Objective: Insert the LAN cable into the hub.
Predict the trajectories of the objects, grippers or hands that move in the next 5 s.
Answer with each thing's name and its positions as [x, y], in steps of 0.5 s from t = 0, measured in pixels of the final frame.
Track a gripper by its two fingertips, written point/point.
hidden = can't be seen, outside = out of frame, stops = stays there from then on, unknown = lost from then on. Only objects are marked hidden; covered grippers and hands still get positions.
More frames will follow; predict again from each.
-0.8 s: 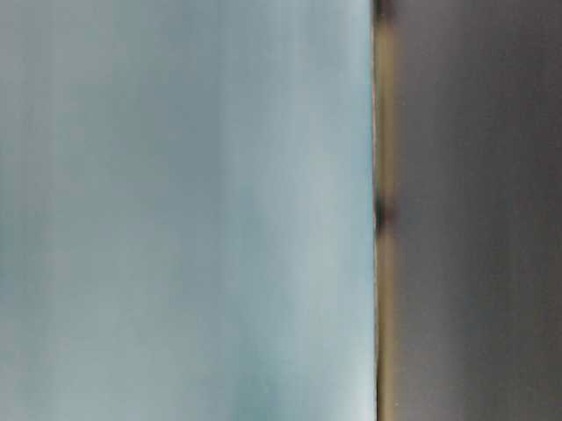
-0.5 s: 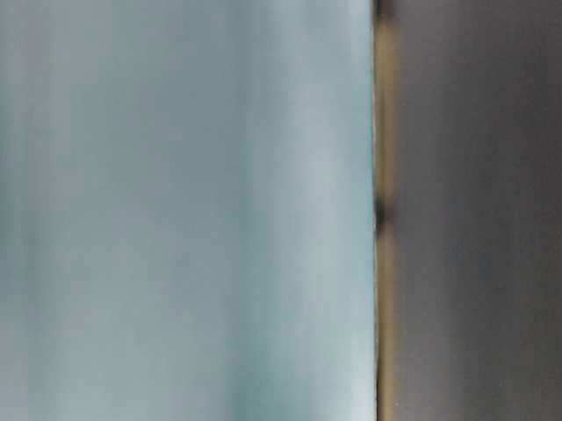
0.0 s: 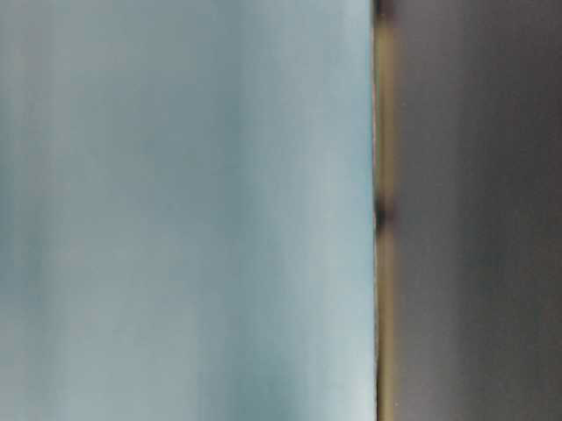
gray hub: hidden hidden hidden hidden hidden hidden [492, 338] [488, 342] [484, 346] [484, 346] [474, 336]
left gripper: outside outside [529, 398]/[546, 412] [554, 376]/[560, 393] [560, 367]/[560, 385] [516, 370]/[535, 383] [466, 374]/[505, 383] [461, 379]/[502, 389] [457, 385]/[498, 395] [457, 386]/[498, 396] [447, 376]/[489, 387]
right gripper: outside outside [403, 55]/[434, 25] [404, 55]/[434, 26] [402, 59]/[431, 30] [473, 77]/[493, 43] [553, 99]/[560, 63] [557, 114]/[560, 85] [560, 129]/[560, 108] [560, 110]/[560, 99] [542, 116]/[548, 109]

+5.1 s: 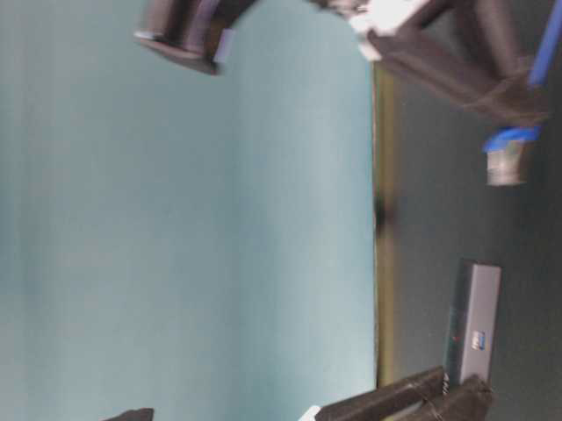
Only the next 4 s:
gray hub: [471, 332] [465, 326] [462, 323] [463, 323] [468, 318] [486, 308] [505, 310] [515, 307] [515, 307]
blue LAN cable: [524, 118] [487, 134] [495, 144] [508, 154] [510, 154] [524, 165] [537, 190] [545, 201] [544, 198]
left gripper: [443, 373]/[486, 383] [438, 368]/[480, 377] [436, 366]/[478, 375] [437, 365]/[478, 374] [440, 360]/[482, 369] [456, 349]/[497, 359] [473, 347]/[516, 358] [482, 342]/[526, 353] [483, 342]/[526, 353]
right gripper: [536, 121]/[544, 114] [485, 164]/[494, 156] [492, 181]/[502, 173] [506, 192]/[516, 183] [506, 197]/[516, 188] [522, 196]/[533, 186] [545, 201]/[553, 191] [557, 205]/[560, 195] [553, 214]/[560, 205]

